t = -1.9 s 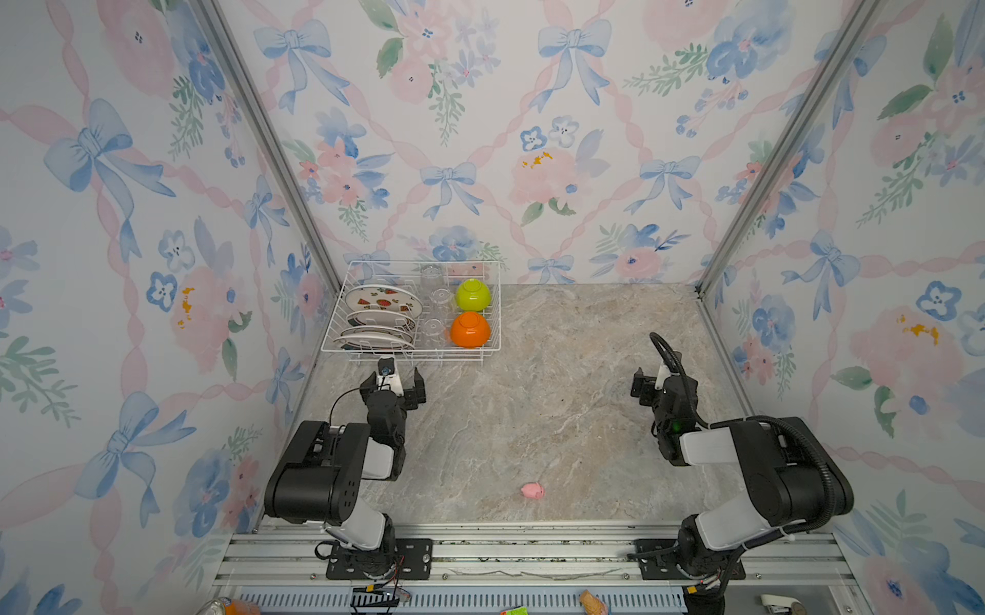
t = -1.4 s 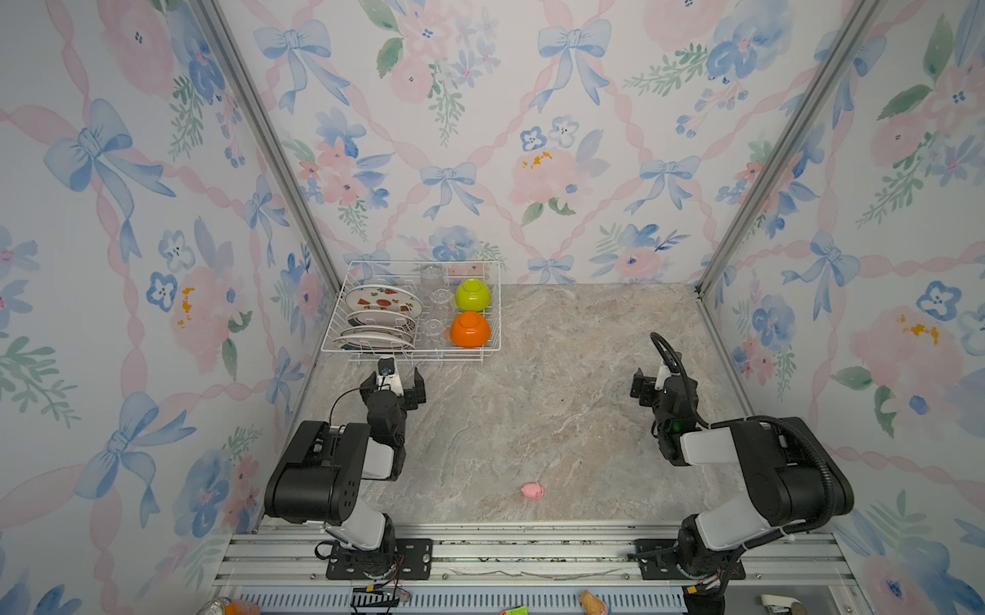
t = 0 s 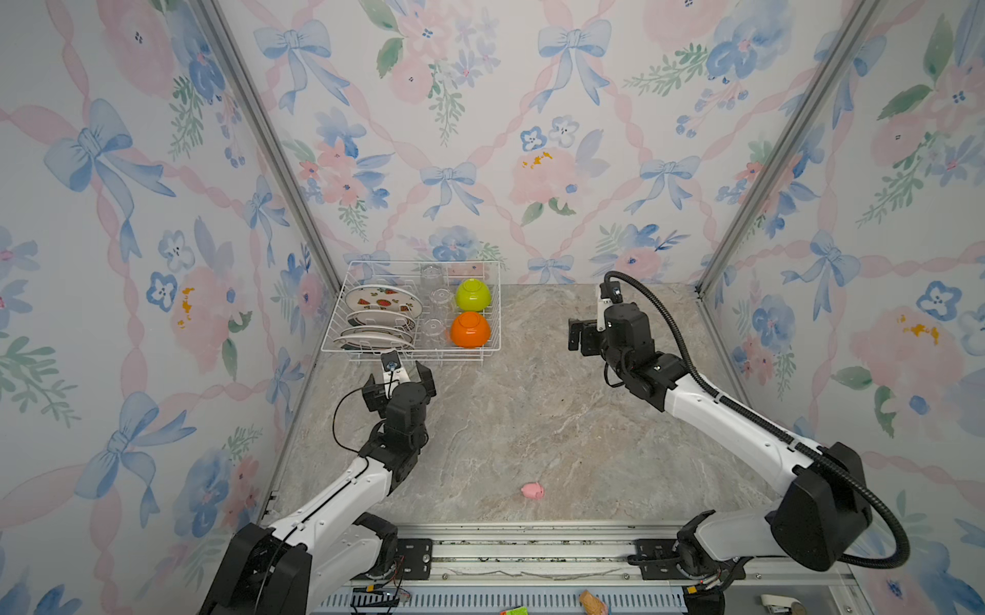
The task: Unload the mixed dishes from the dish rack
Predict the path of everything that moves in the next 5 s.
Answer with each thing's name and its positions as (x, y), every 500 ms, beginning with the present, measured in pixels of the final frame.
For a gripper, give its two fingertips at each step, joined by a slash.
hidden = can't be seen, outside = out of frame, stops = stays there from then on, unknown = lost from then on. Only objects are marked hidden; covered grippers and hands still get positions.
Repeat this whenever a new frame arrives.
white wire dish rack: (416, 312) (416, 312) (416, 312) (416, 312) (422, 316) (455, 333) (497, 344) (539, 353) (557, 357) stops
green-rimmed plate: (374, 341) (374, 341) (374, 341) (374, 341) (380, 346) (412, 368) (454, 379) (496, 386) (512, 389) stops
white plate with thin black rim: (375, 334) (375, 334) (375, 334) (375, 334) (382, 337) (414, 358) (456, 368) (498, 375) (516, 378) stops
plate with black striped rim: (379, 321) (379, 321) (379, 321) (379, 321) (386, 325) (417, 344) (459, 354) (502, 360) (519, 363) stops
plate with red fruit pattern: (382, 303) (382, 303) (382, 303) (382, 303) (388, 307) (420, 323) (462, 333) (505, 340) (522, 343) stops
lime green bowl: (473, 295) (473, 295) (473, 295) (473, 295) (477, 296) (507, 311) (549, 324) (592, 335) (610, 341) stops
orange bowl: (469, 329) (469, 329) (469, 329) (469, 329) (476, 331) (509, 351) (551, 366) (593, 379) (610, 385) stops
clear glass: (433, 278) (433, 278) (433, 278) (433, 278) (437, 281) (467, 295) (509, 305) (552, 313) (570, 317) stops
clear glass: (440, 301) (440, 301) (440, 301) (440, 301) (448, 303) (479, 319) (521, 331) (563, 340) (581, 345) stops
clear glass: (433, 331) (433, 331) (433, 331) (433, 331) (439, 333) (472, 352) (514, 365) (556, 376) (573, 381) stops
robot's left gripper: (374, 375)/(416, 363) (385, 372)/(427, 360) (390, 371)/(431, 360) (389, 371)/(431, 360) (392, 373)/(434, 362) (393, 358)/(436, 347) (394, 352)/(437, 340) (396, 345)/(439, 333) (405, 343)/(446, 333) (419, 350)/(456, 341) (446, 349)/(469, 345)
robot's right gripper: (567, 322)/(608, 318) (498, 348)/(527, 344) (489, 341)/(509, 340) (495, 333)/(502, 333) (502, 333)/(505, 333) (544, 357)/(546, 357) (590, 385)/(593, 385) (639, 397)/(642, 398) (646, 400)/(654, 402) (639, 388)/(664, 391) (615, 370)/(642, 371)

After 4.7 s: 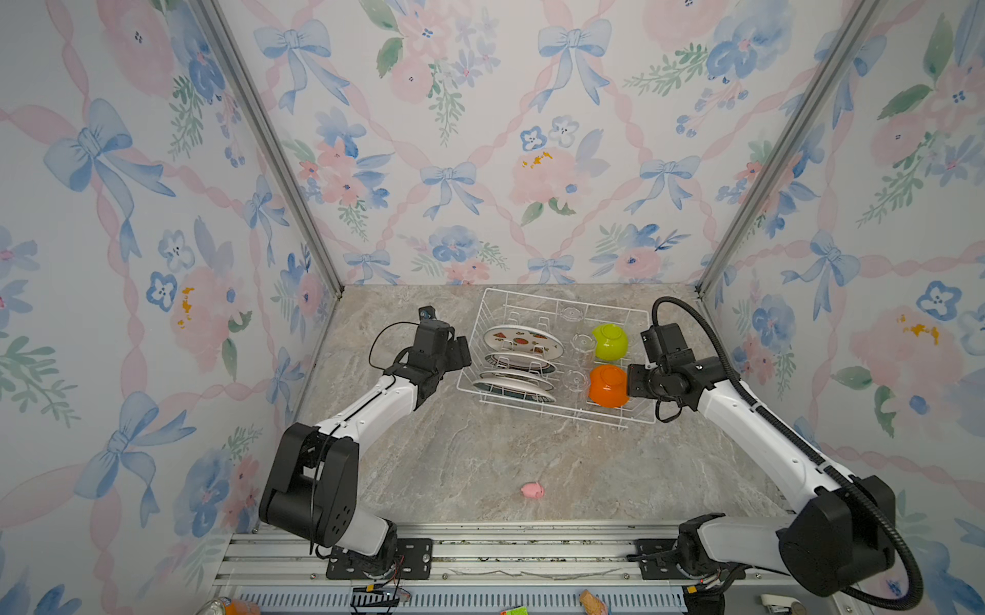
green-rimmed plate: (512, 389) (512, 389) (512, 389) (514, 390) (516, 392) (516, 391) (516, 389) (516, 387) (518, 383) (521, 375) (524, 358)
robot's left gripper: (431, 351)/(465, 345) (451, 347)/(472, 344) (465, 352)/(475, 352) (470, 358)/(473, 358) (458, 360)/(470, 359) (432, 358)/(471, 353) (427, 362)/(466, 356) stops
robot's right gripper: (628, 382)/(655, 384) (613, 368)/(641, 369) (603, 370)/(631, 368) (569, 391)/(595, 382) (536, 411)/(557, 394) (529, 404)/(546, 386) (528, 397)/(540, 384) (534, 388)/(539, 380) (538, 386)/(541, 380) (549, 372)/(552, 368) (554, 364)/(556, 362)

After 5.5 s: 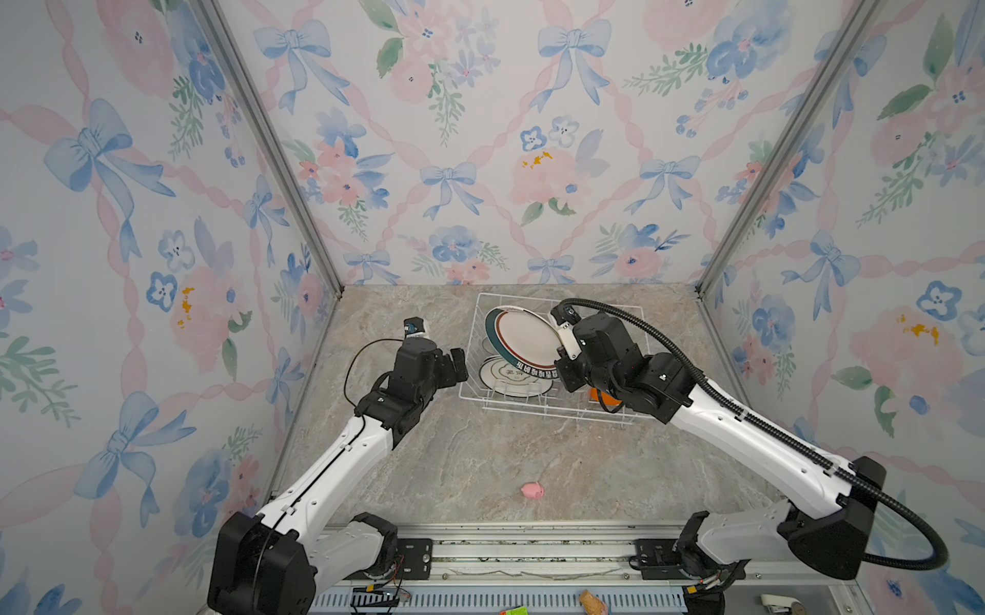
green-rimmed plate: (526, 341) (529, 316) (522, 298) (515, 291) (509, 292) (504, 294) (472, 293) (410, 298) (389, 331) (400, 357) (409, 367)
robot's left gripper: (423, 360)/(462, 353) (430, 355)/(468, 347) (466, 336)/(494, 328) (478, 322)/(496, 316) (485, 316)/(496, 310) (485, 304)/(487, 303) (453, 312)/(454, 311) (393, 312)/(394, 310) (377, 359)/(378, 358) (388, 371)/(389, 369) (394, 383)/(396, 381)
robot's right gripper: (559, 350)/(562, 348) (557, 332)/(560, 331) (546, 319)/(548, 319) (540, 315)/(541, 316) (532, 319)/(533, 320) (525, 315)/(531, 318) (524, 314)/(549, 319) (561, 318)/(595, 314) (581, 343)/(618, 338) (582, 359)/(619, 354) (581, 367)/(618, 362)

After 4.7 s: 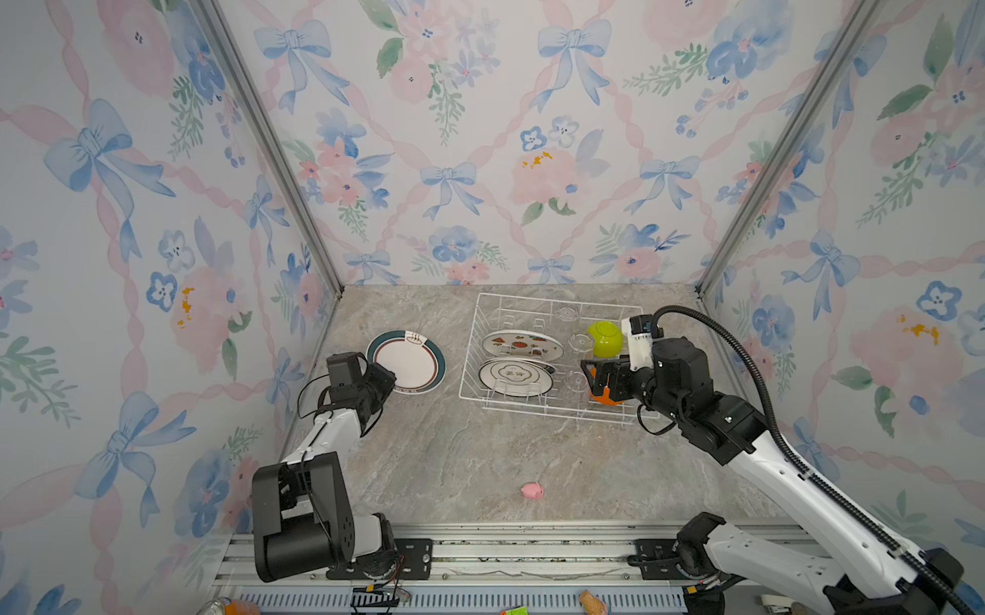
green-rimmed plate: (405, 361) (411, 372) (416, 378) stops
robot's left gripper: (391, 378)/(392, 376) (395, 385)/(397, 383) (397, 405)/(409, 388) (394, 411)/(418, 385) (395, 399)/(421, 376) (415, 385)/(443, 367) (420, 376)/(449, 362) (426, 372)/(454, 359) stops
robot's right gripper: (582, 363)/(619, 358) (579, 370)/(616, 365) (577, 372)/(614, 368) (572, 380)/(608, 376) (554, 383)/(590, 376) (531, 383)/(557, 370) (521, 371)/(539, 359) (516, 376)/(533, 363) (519, 384)/(533, 372) stops

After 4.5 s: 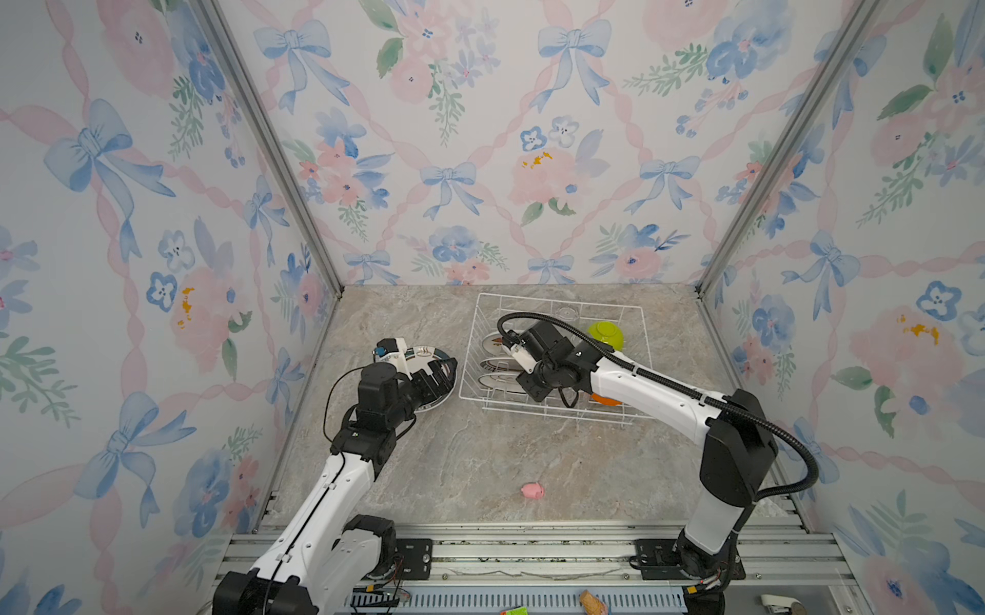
white plate with thin black rim: (516, 381) (519, 378) (524, 375) (529, 371) (524, 368) (527, 358) (539, 339) (526, 321) (513, 315) (499, 316) (473, 324)
robot's left gripper: (427, 375)/(455, 362) (431, 373)/(458, 360) (435, 372)/(463, 359) (437, 372)/(466, 359) (439, 371)/(467, 359) (443, 370)/(470, 357) (456, 362)/(481, 350) (468, 351)/(491, 337) (478, 326)/(485, 321) (481, 322)/(482, 321) (458, 322)/(459, 321)
robot's right gripper: (521, 386)/(534, 372) (524, 382)/(531, 373) (536, 375)/(540, 369) (540, 358)/(543, 355) (536, 356)/(538, 354) (545, 349)/(547, 348) (564, 335)/(566, 336) (554, 322)/(556, 323) (530, 323)/(531, 324) (502, 322)/(516, 335) (501, 322)/(524, 335)

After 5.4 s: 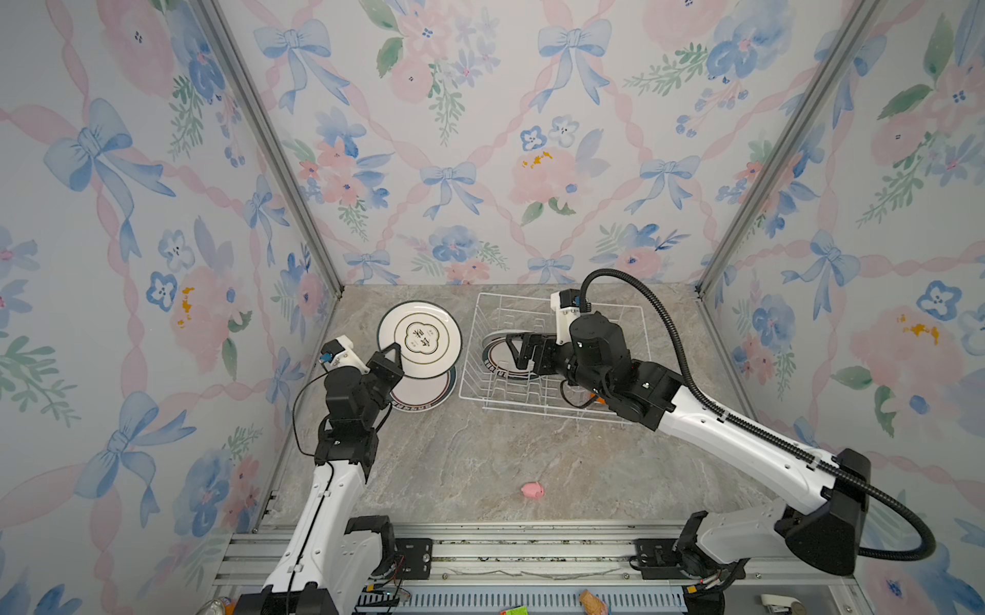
white plate with thin black rim: (419, 340) (408, 366) (411, 372) (416, 375) stops
robot's left gripper: (396, 348)/(397, 347) (384, 377)/(385, 375) (393, 380)/(394, 379) (397, 379)/(399, 377) (393, 381)/(405, 366) (385, 385)/(409, 361) (382, 378)/(413, 359) (377, 379)/(412, 363) (382, 372)/(416, 354) (404, 369)/(431, 351) (414, 369)/(439, 352)
robot's right gripper: (508, 337)/(544, 338) (534, 342)/(576, 339) (541, 352)/(583, 348) (543, 367)/(585, 361) (543, 374)/(584, 369) (537, 373)/(578, 365) (535, 370)/(576, 358) (541, 370)/(582, 355) (536, 369)/(576, 354) (528, 365)/(556, 353) (527, 367)/(553, 355)

